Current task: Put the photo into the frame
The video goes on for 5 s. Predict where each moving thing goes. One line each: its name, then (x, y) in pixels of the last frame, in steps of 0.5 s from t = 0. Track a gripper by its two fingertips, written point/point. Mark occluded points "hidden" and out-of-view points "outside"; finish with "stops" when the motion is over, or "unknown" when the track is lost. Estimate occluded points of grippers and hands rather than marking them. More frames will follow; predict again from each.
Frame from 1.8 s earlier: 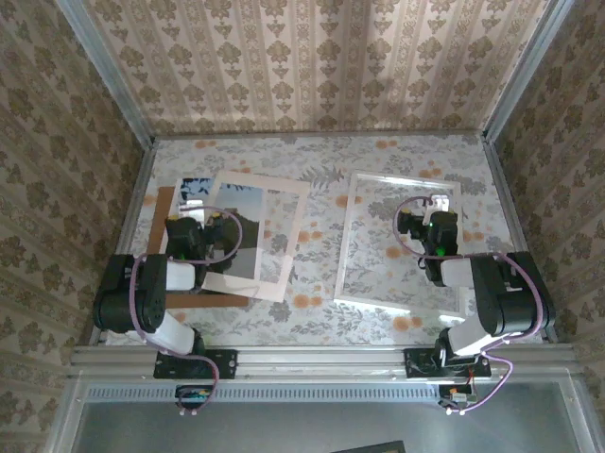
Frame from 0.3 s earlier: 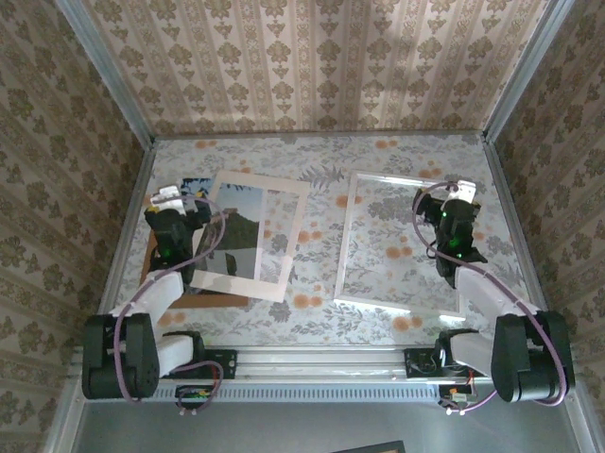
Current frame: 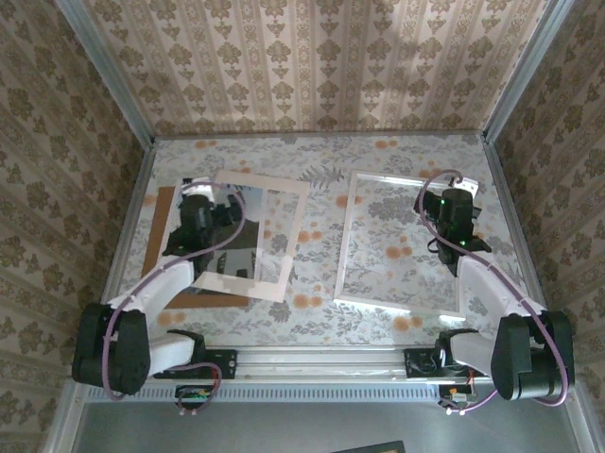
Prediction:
white picture frame: (403, 242) (403, 242) (403, 242) (403, 242) (402, 242) (393, 239) (372, 239) (367, 239) (367, 239) (378, 237) (380, 237)
robot's left gripper: (200, 199)/(233, 193) (258, 202)/(290, 206) (285, 204)/(316, 213) (287, 213)/(316, 222) (284, 225)/(312, 232) (270, 223)/(299, 228) (240, 222)/(269, 221) (206, 218)/(236, 210) (201, 220)/(230, 212) (205, 224)/(231, 215) (205, 226)/(232, 218)
robot's right gripper: (429, 193)/(462, 205) (433, 205)/(467, 215) (446, 213)/(475, 222) (453, 224)/(473, 230) (451, 226)/(462, 228) (447, 225)/(453, 227) (421, 221)/(428, 222) (385, 197)/(408, 197) (274, 238)/(292, 236) (290, 238)/(311, 235) (282, 231)/(305, 232)

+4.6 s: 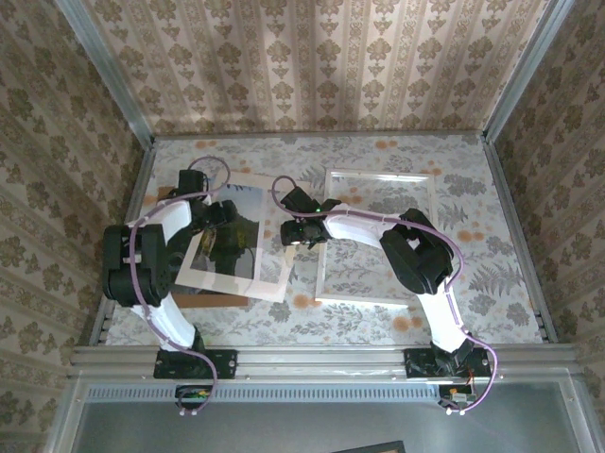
robot's right gripper: (289, 237)/(311, 235) (282, 232)/(304, 233) (280, 230)/(301, 232) (278, 225)/(298, 229) (277, 215)/(291, 221) (278, 220)/(293, 222) (277, 219)/(290, 218) (276, 215)/(288, 213) (281, 211)/(291, 211) (280, 212)/(289, 210) (287, 211)/(295, 211)

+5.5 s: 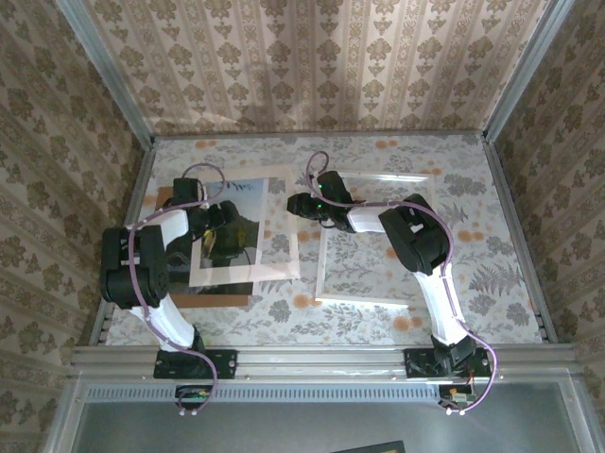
clear plastic sheet: (250, 222) (250, 222) (258, 210) (271, 189) (284, 167) (293, 155) (300, 150) (309, 146) (311, 147) (312, 150) (309, 153)
robot's left gripper: (212, 226)/(234, 215) (216, 226)/(238, 215) (218, 227)/(240, 216) (206, 202)/(229, 190) (229, 167)/(248, 163) (246, 146)/(255, 142) (266, 152)/(269, 143) (268, 146)/(269, 139) (263, 145)/(264, 138) (267, 148)/(269, 146) (267, 155)/(271, 153)
robot's right gripper: (286, 205)/(293, 207) (285, 216)/(291, 216) (290, 216)/(291, 216) (303, 188)/(304, 188) (329, 148)/(329, 147) (339, 143)/(339, 143) (338, 142)/(338, 141) (354, 139)/(355, 138) (361, 139)/(362, 139) (358, 139)/(358, 139) (353, 143)/(353, 143)

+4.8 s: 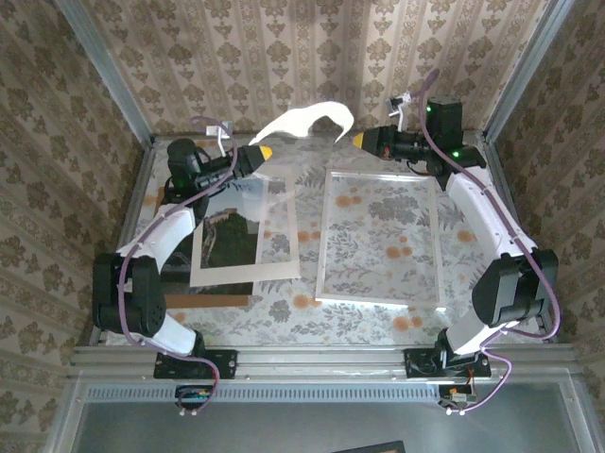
white picture frame: (380, 237) (380, 237) (380, 237) (380, 237) (380, 237) (379, 237) (377, 236) (376, 236) (364, 237) (352, 241) (352, 241)
clear plastic sheet: (311, 153) (307, 154) (304, 158) (303, 164) (301, 170) (297, 170) (290, 166) (283, 163) (295, 165) (327, 173) (365, 181)
robot's left gripper: (268, 153)/(271, 151) (267, 154)/(270, 152) (264, 152)/(266, 151) (261, 150)/(263, 149) (269, 162)/(270, 162) (258, 173)/(258, 173) (254, 170)/(254, 170) (253, 165)/(253, 165) (268, 169)/(269, 169) (296, 173)/(297, 173) (351, 180)/(352, 180)
robot's right gripper: (354, 141)/(355, 141) (350, 141)/(350, 141) (349, 143)/(350, 143) (351, 144)/(351, 144) (362, 150)/(373, 153) (426, 202)/(453, 207) (430, 215)/(445, 216) (427, 219)/(435, 221) (413, 218)/(420, 218) (393, 215)/(409, 217) (454, 181)/(476, 190)

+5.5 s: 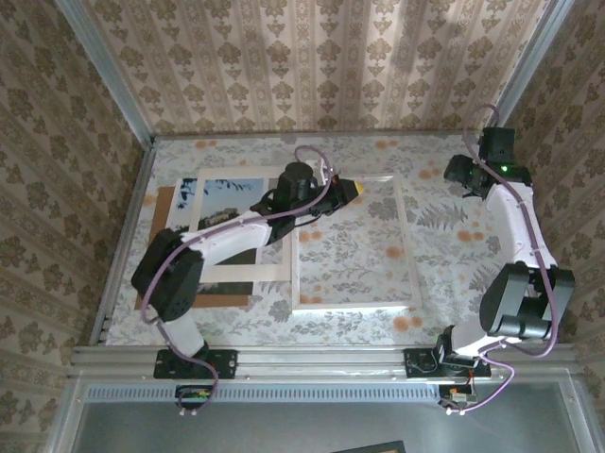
clear plastic sheet: (388, 186) (377, 210) (364, 227) (359, 227) (359, 229) (358, 231) (358, 232) (358, 233) (357, 234) stops
robot's left gripper: (360, 189)/(361, 189) (340, 221)/(341, 221) (334, 222)/(334, 221) (330, 219)/(330, 218) (328, 220)/(328, 220) (326, 224)/(327, 224) (326, 225)/(327, 225) (327, 226)/(327, 225) (326, 228)/(326, 228) stops
robot's right gripper: (454, 171)/(479, 180) (416, 191)/(444, 196) (413, 217)/(446, 220) (417, 210)/(451, 213) (415, 208)/(448, 211) stops

